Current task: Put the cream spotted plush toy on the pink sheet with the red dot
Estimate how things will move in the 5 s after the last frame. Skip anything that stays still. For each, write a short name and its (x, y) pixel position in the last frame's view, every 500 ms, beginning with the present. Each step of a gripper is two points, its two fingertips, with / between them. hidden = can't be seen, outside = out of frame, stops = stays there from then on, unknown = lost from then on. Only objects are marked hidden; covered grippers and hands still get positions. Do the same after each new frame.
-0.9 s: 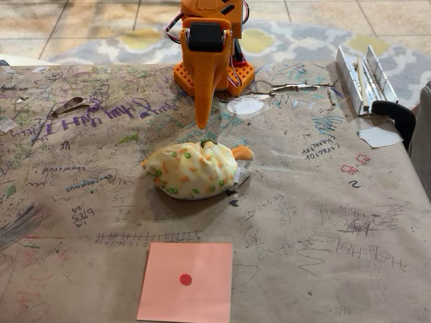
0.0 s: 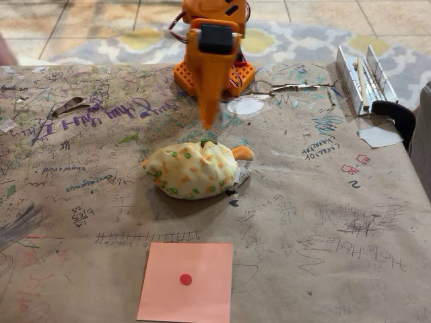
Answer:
cream spotted plush toy: (193, 170) (193, 170) (193, 170) (193, 170) (189, 172) (185, 175) (182, 176) hidden hidden hidden hidden
orange robot gripper: (208, 126)/(207, 129) (193, 125)/(193, 128) (192, 125)/(191, 128) (194, 91)/(199, 88) (188, 117)/(199, 115) (182, 143)/(199, 142) (177, 164)/(199, 164) outside outside outside outside

